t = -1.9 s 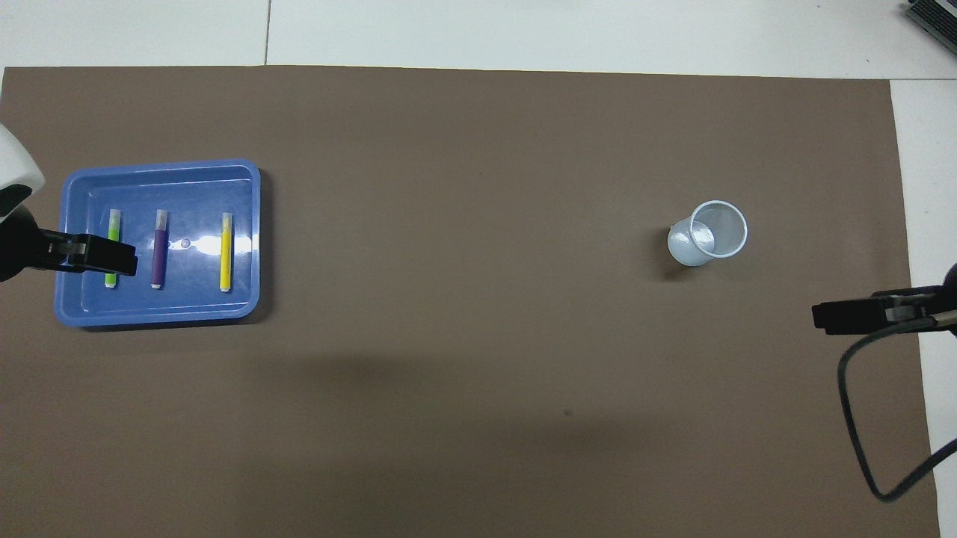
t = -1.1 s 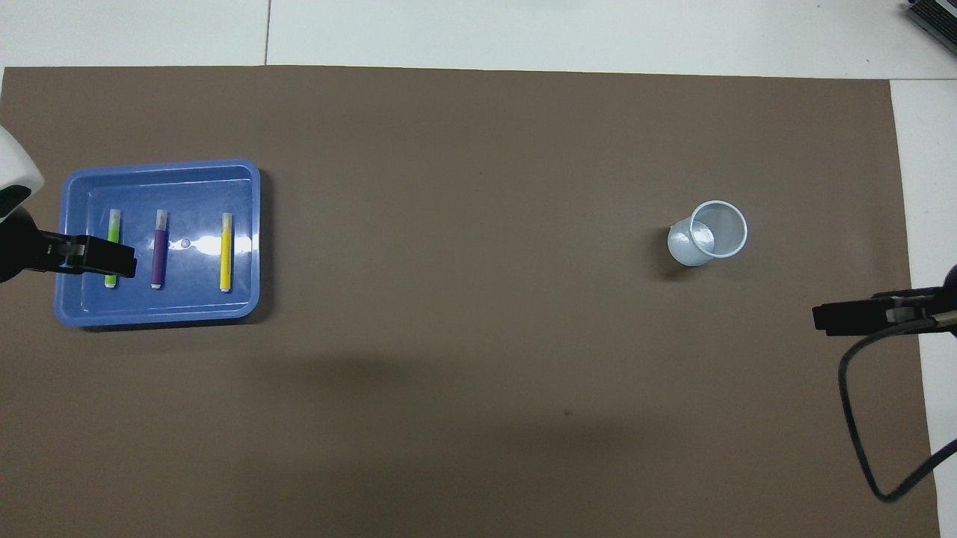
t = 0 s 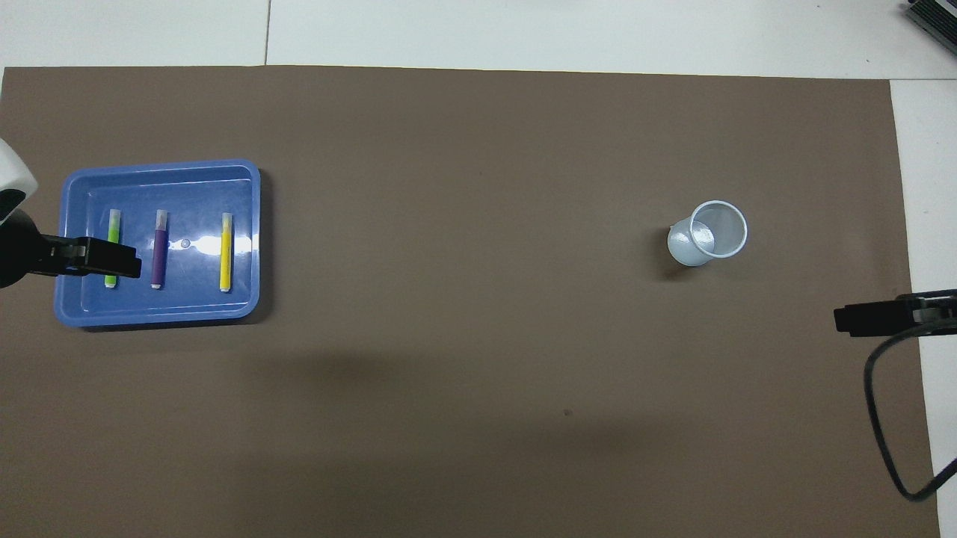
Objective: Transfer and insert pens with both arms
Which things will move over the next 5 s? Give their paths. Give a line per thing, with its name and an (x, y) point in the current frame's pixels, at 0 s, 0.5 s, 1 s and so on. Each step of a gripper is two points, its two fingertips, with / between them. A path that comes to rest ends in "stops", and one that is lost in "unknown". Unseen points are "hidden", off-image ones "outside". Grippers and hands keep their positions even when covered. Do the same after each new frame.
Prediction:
yellow pen: (226, 253) (226, 253) (226, 253) (226, 253) (226, 253) (226, 253) (226, 253) (226, 253) (228, 253) (217, 245) (199, 224)
robot's left gripper: (132, 266)/(55, 266) (151, 236)/(84, 241) (177, 210)/(118, 216) (202, 209)/(151, 217) (220, 218)/(175, 227) (231, 235)/(193, 242) (236, 241)/(202, 247) (235, 249)/(210, 253) (233, 253)/(219, 255) (229, 252)/(220, 254) (196, 219)/(186, 219)
robot's right gripper: (930, 312)/(843, 320) (934, 308)/(850, 324) (946, 307)/(861, 326) (946, 307)/(862, 328) outside/(891, 352) outside/(904, 347) (921, 287)/(849, 318) (864, 274)/(794, 299) (855, 274)/(784, 297) (838, 276)/(768, 299) (821, 280)/(751, 301)

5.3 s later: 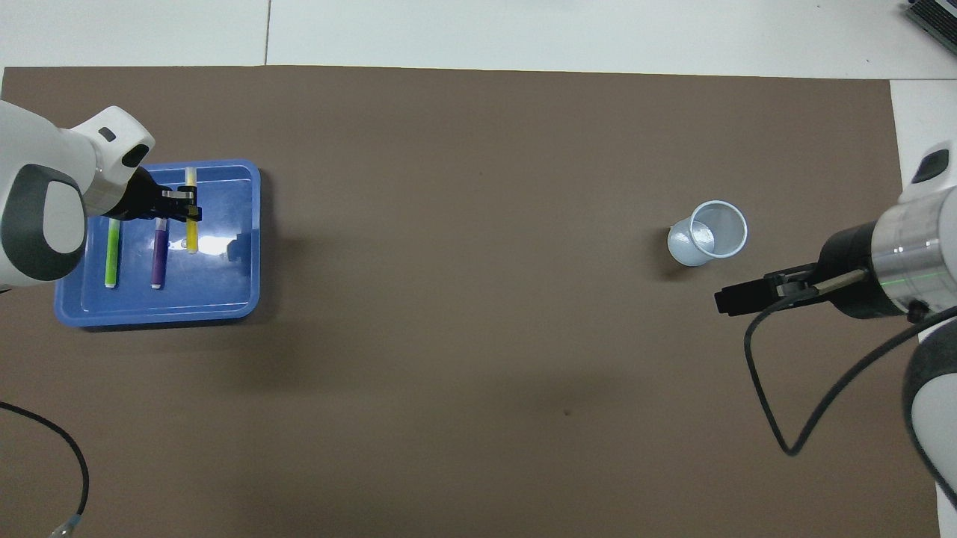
yellow pen: (191, 209) (229, 232) (272, 239) (320, 246) (360, 250) (389, 260) (414, 270) (424, 272) stops
robot's left gripper: (196, 213)/(187, 214) (231, 230)/(224, 236) (272, 243)/(266, 251) (332, 242)/(328, 252) (371, 242)/(368, 253) (401, 254)/(399, 265) (424, 265)/(421, 276) stops
robot's right gripper: (791, 287)/(722, 302) (700, 294)/(635, 292) (608, 293)/(551, 279) (496, 292)/(443, 276) (454, 295)/(400, 281) (450, 280)/(397, 265) (459, 271)/(411, 257) (455, 266)/(423, 258) (450, 267)/(425, 260) (446, 268)/(429, 264) (443, 267)/(432, 264)

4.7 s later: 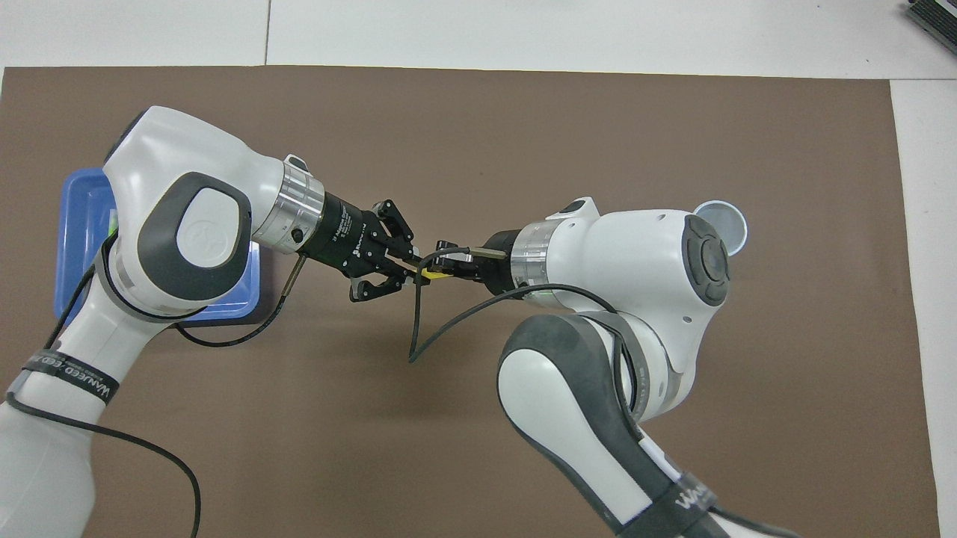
yellow pen: (420, 271) (433, 274) (462, 273) (542, 258) (664, 242) (737, 226) (736, 221) (717, 233) (699, 236) stops
robot's left gripper: (427, 266)/(425, 277) (427, 266)/(425, 277) (429, 237)/(419, 290) (407, 251)/(376, 310) (393, 270)/(355, 323) (387, 284)/(336, 324) (340, 284)/(281, 306) (274, 261)/(213, 271) (255, 260)/(196, 261) (205, 231)/(147, 230) (185, 202)/(127, 202)
robot's right gripper: (443, 267)/(432, 264) (443, 267)/(432, 264) (467, 261)/(455, 259) (536, 249)/(524, 249) (688, 228)/(676, 230) (770, 208)/(758, 213) (759, 200)/(747, 204) (743, 209)/(731, 213) (755, 209)/(719, 222) (813, 216)/(749, 236) (816, 253)/(755, 269)

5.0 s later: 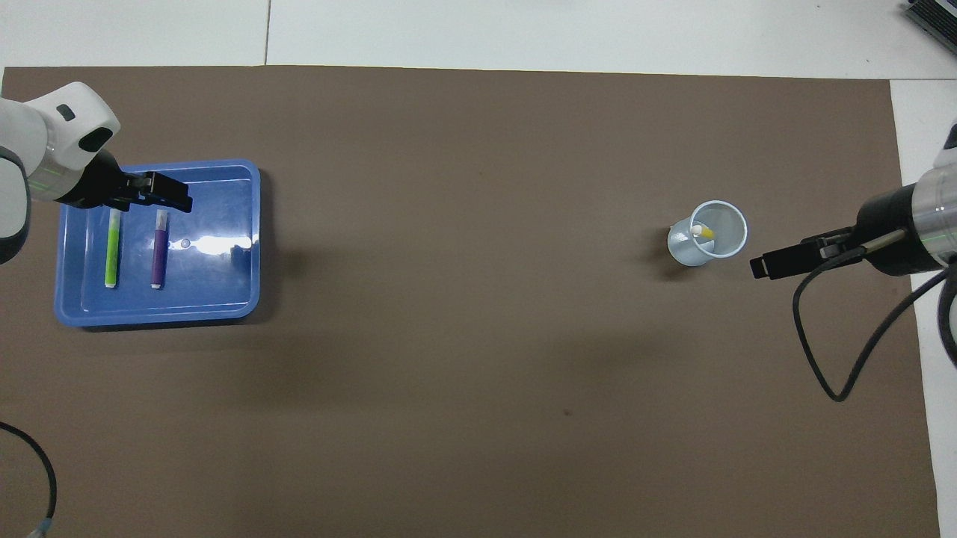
purple pen: (158, 250) (158, 250) (158, 250) (158, 250) (158, 250) (158, 250) (160, 250) (162, 250) (157, 245) (164, 242) (214, 250)
robot's left gripper: (185, 203)/(127, 203) (167, 208)/(114, 213) (171, 226)/(132, 231) (175, 240)/(145, 244) (171, 243)/(143, 247) (169, 245)/(146, 248) (166, 249)/(150, 251) (165, 251)/(152, 253) (159, 249)/(150, 250) (161, 244)/(153, 246) (221, 249)/(213, 253)
robot's right gripper: (817, 252)/(756, 269) (807, 257)/(748, 273) (792, 261)/(734, 274) (780, 265)/(721, 277) (781, 265)/(722, 276) (786, 260)/(727, 270) (793, 260)/(734, 269) (794, 259)/(735, 268) (796, 259)/(738, 268) (802, 259)/(744, 267) (790, 255)/(731, 264)

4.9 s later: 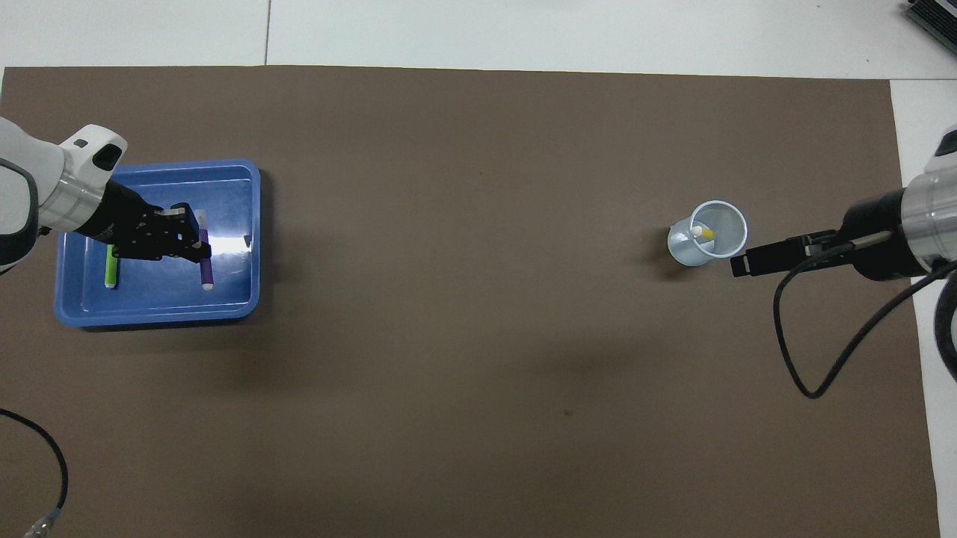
purple pen: (203, 251) (261, 247) (306, 245) (361, 242) (394, 249) (418, 257) (432, 257) stops
robot's left gripper: (208, 250)/(200, 254) (266, 245)/(259, 253) (312, 241)/(307, 251) (372, 234)/(370, 245) (397, 238)/(396, 249) (425, 250)/(423, 260) (436, 250)/(435, 261) stops
robot's right gripper: (794, 257)/(735, 266) (722, 252)/(667, 248) (609, 254)/(555, 240) (506, 263)/(451, 248) (480, 254)/(424, 241) (466, 244)/(418, 232) (458, 249)/(427, 242) (479, 250)/(452, 243) (475, 252)/(449, 245) stops

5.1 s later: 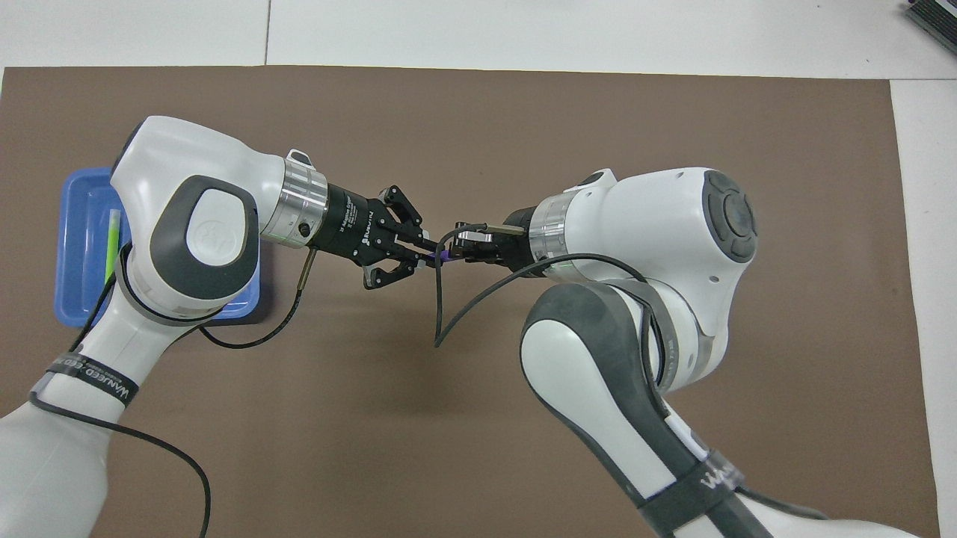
purple pen: (435, 256) (459, 259) (546, 249) (637, 239) (748, 228) (760, 213) (744, 221) (733, 229) (716, 237) (701, 240) (698, 241)
robot's left gripper: (439, 248)/(438, 259) (437, 253)/(437, 254) (437, 235)/(433, 262) (406, 255)/(376, 315) (346, 274)/(293, 309) (283, 248)/(228, 260) (169, 201)/(112, 205) (111, 208)/(50, 210) (110, 222)/(54, 224) (126, 227)/(78, 228) (124, 234)/(80, 234)
robot's right gripper: (467, 253)/(452, 250) (466, 254)/(455, 251) (502, 242)/(491, 240) (663, 228)/(652, 229) (790, 216)/(779, 221) (789, 197)/(778, 202) (770, 214)/(759, 220) (759, 215)/(749, 220) (773, 209)/(731, 227) (830, 216)/(772, 240) (889, 256)/(824, 277)

